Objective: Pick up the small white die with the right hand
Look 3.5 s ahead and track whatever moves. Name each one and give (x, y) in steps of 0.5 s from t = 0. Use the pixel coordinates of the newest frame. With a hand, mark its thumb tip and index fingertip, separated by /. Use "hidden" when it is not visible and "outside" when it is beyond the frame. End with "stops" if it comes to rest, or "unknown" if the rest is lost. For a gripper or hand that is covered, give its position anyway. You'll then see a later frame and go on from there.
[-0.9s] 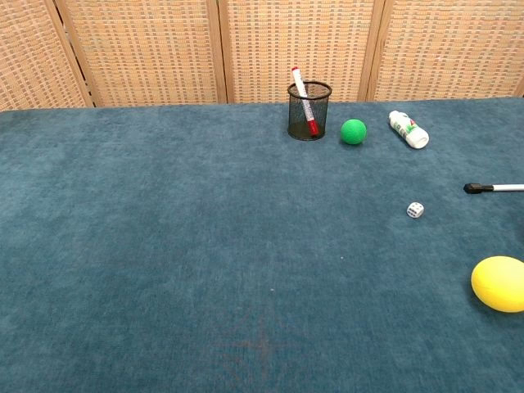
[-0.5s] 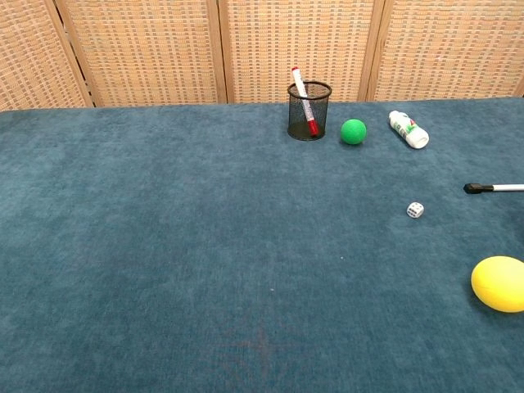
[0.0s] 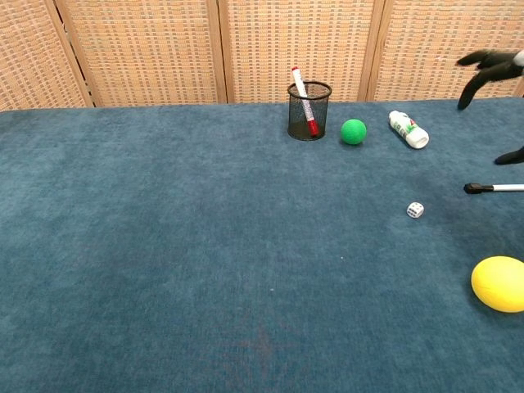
small white die: (415, 210) (415, 210) (415, 210) (415, 210) (413, 161) (415, 84) (383, 136) (393, 140)
right robot hand: (496, 161)/(461, 107) (436, 200)/(418, 180) (420, 216)/(403, 196) (419, 218)/(407, 202) (416, 169)/(406, 153) (416, 91)/(410, 75) (438, 64)/(413, 10) outside

